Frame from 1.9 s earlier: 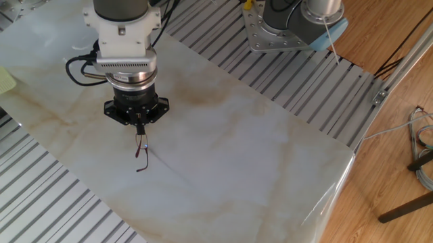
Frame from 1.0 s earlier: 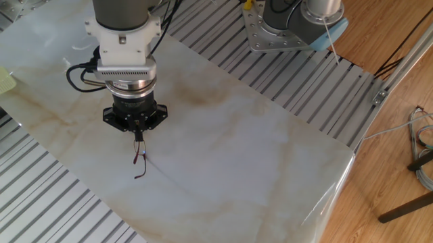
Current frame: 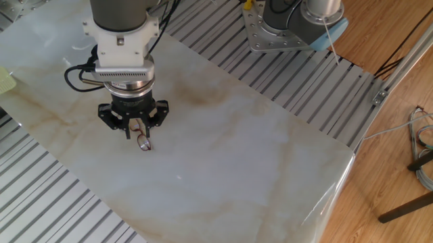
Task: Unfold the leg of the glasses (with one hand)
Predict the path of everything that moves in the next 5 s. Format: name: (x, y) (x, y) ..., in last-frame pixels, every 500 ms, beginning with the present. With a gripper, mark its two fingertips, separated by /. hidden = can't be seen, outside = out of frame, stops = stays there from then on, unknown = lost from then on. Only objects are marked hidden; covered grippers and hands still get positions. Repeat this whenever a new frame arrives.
gripper: (147, 134)/(128, 135) (142, 127)/(126, 128) (130, 124)/(130, 124) (128, 120)/(128, 120) (128, 116)/(127, 116) (131, 110)/(130, 110) (129, 110)/(129, 110) (129, 111)/(128, 111) (124, 120)/(123, 120) (123, 118)/(122, 118) (116, 105)/(115, 105)

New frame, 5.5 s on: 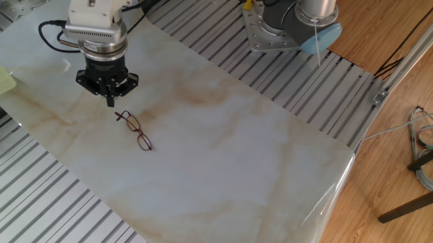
gripper: (111, 104)/(111, 104) (114, 111)/(113, 110) (116, 116)/(116, 116) (120, 121)/(119, 121) (122, 122)/(121, 122) (122, 120)/(122, 120) (122, 118)/(121, 118) (124, 119)/(124, 119) (125, 121)/(125, 121) stops

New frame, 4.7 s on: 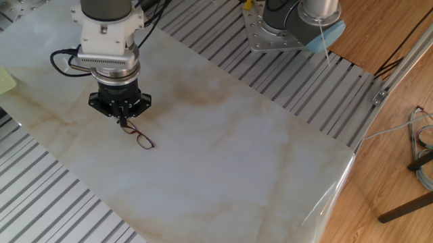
red-framed glasses: (137, 133) (136, 133) (135, 133) (135, 133) (136, 133) (136, 133) (134, 134) (124, 135) stops
gripper: (124, 124)/(124, 124) (122, 122)/(121, 122) (119, 119)/(118, 119) (121, 120)/(121, 120) (126, 117)/(125, 117) (128, 124)/(127, 124) (120, 125)/(120, 125) (113, 119)/(112, 119) (118, 112)/(117, 112) (123, 110)/(122, 110) (130, 114)/(129, 114)

